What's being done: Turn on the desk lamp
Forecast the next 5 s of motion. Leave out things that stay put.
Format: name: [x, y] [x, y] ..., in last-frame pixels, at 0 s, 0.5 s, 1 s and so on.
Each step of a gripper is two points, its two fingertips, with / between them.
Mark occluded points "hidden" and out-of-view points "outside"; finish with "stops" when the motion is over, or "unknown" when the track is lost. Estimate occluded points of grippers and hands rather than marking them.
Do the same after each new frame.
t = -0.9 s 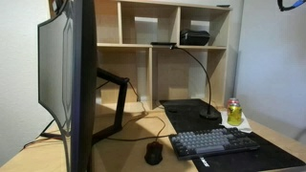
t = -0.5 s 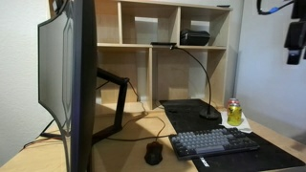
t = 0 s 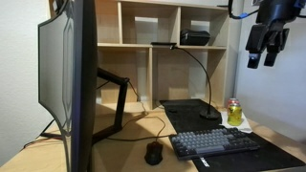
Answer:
gripper: [266, 65]/[252, 67] [233, 74]/[214, 70] [213, 74]/[193, 67] [202, 87]/[185, 78] [197, 89]/[182, 78] [186, 93]/[176, 82] [185, 94]/[176, 83] [176, 100]/[173, 90] [175, 100]/[173, 91] [173, 104]/[174, 95] [173, 105]/[174, 97]

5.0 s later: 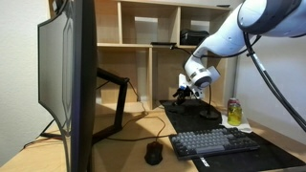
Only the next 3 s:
gripper: [173, 105]/[174, 97] [174, 114]/[175, 106] [173, 114]/[175, 107] [173, 111]/[174, 108] [173, 110]/[174, 109] [173, 113]/[174, 109] [177, 117]/[175, 111]

